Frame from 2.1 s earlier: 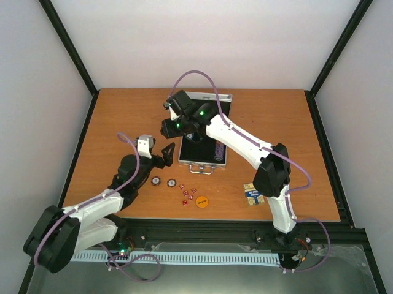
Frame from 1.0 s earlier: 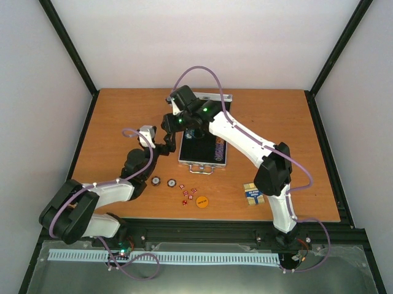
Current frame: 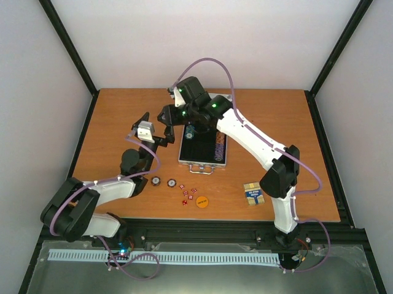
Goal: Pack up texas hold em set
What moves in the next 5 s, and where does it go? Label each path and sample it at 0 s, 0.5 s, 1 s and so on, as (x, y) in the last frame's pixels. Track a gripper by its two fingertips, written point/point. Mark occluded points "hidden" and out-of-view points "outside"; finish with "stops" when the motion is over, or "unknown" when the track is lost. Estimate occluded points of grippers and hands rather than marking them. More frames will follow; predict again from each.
robot's left gripper: (148, 112)/(172, 117) (146, 113)/(170, 123) (143, 108)/(167, 119) (140, 111)/(163, 120) (154, 117)/(174, 126) (154, 112)/(174, 118) (155, 110)/(173, 116) (157, 107)/(174, 112) (161, 103)/(175, 106) (165, 101)/(174, 104) (166, 104)/(171, 105)
robot's right gripper: (159, 119)/(167, 119) (155, 118)/(163, 118) (161, 117)/(170, 117) (163, 118)/(171, 118) (161, 108)/(169, 108) stops

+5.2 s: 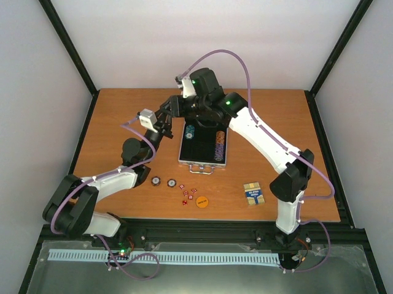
brown poker chip stack: hidden hidden hidden (168, 111) (179, 122) (186, 134) (189, 141) (190, 137) hidden hidden hidden
robot's left gripper: (168, 104)/(170, 105) (171, 106)/(172, 107) (170, 109)/(172, 110) (173, 114)/(174, 115) (178, 129)/(179, 130) (188, 132)/(189, 134) (188, 145)/(188, 146) (187, 142)/(188, 143) (189, 147)/(189, 148) (188, 142)/(188, 145) (187, 138)/(188, 144)
robot's right gripper: (161, 110)/(169, 109) (163, 111)/(171, 111) (160, 113)/(176, 112) (162, 111)/(182, 110) (183, 95)/(205, 94) (216, 112)/(239, 113) (226, 114)/(248, 117) (229, 115)/(251, 118) (232, 116)/(253, 120) (232, 118)/(253, 122) (232, 120)/(253, 124)

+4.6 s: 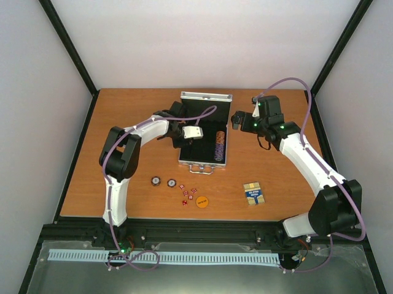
robot's left gripper: (188, 141)/(188, 145) (187, 138)/(188, 144) (185, 129)/(187, 140) (183, 126)/(186, 138) (182, 124)/(187, 143) (183, 125)/(189, 144) (181, 126)/(187, 144) (180, 122)/(188, 140) (180, 123)/(188, 141) (178, 125)/(186, 144) (162, 107)/(179, 122)
robot's right gripper: (232, 118)/(253, 123) (232, 120)/(253, 124) (232, 121)/(252, 125) (231, 122)/(252, 126) (231, 125)/(252, 128) (231, 125)/(252, 129) stops

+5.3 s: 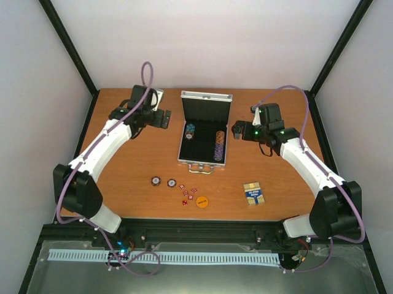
robot's left gripper: (148, 111)/(170, 118) (136, 155)/(158, 150) (136, 164)/(157, 155) (109, 140)/(133, 128) (73, 140)/(96, 121) (75, 145)/(99, 128) (77, 146)/(100, 130) (78, 146)/(102, 130) stops
robot's right gripper: (233, 128)/(253, 131) (232, 133)/(252, 135) (225, 138)/(246, 139) (185, 160)/(206, 149) (152, 181)/(170, 167) (144, 188)/(160, 173) (149, 180)/(164, 169) (151, 185)/(164, 174) (150, 187)/(162, 177) (151, 189)/(162, 179) (152, 189)/(161, 180)

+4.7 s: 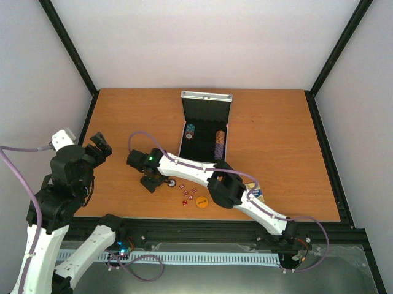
robot's left gripper: (77, 149)/(101, 133) (76, 149)/(100, 134) (76, 150)/(100, 134) (76, 150)/(100, 134) (77, 150)/(101, 134) (94, 151)/(117, 140) (124, 154)/(141, 149) (144, 148)/(161, 148) (161, 137)/(179, 139) (166, 126)/(184, 127) (166, 119)/(185, 121)
robot's right gripper: (151, 189)/(161, 180) (152, 188)/(161, 180) (155, 185)/(162, 179) (156, 184)/(163, 178) (160, 174)/(167, 169) (166, 156)/(174, 152) (175, 135)/(183, 132) (176, 128)/(184, 126) (174, 123)/(183, 121) (174, 122)/(182, 121) (171, 120)/(179, 119)

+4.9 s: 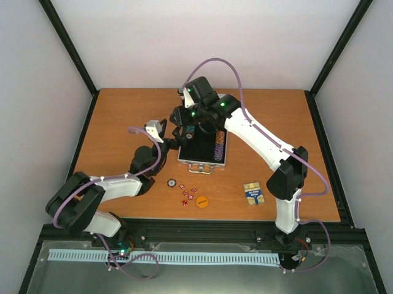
robot's left gripper: (167, 120)/(185, 122) (166, 116)/(185, 119) (162, 112)/(183, 117) (156, 113)/(179, 119) (164, 115)/(178, 120) (167, 116)/(175, 119) (170, 115)/(173, 116) (176, 113)/(177, 114) (173, 111)/(182, 117) (174, 110)/(183, 116) (177, 111)/(178, 112)

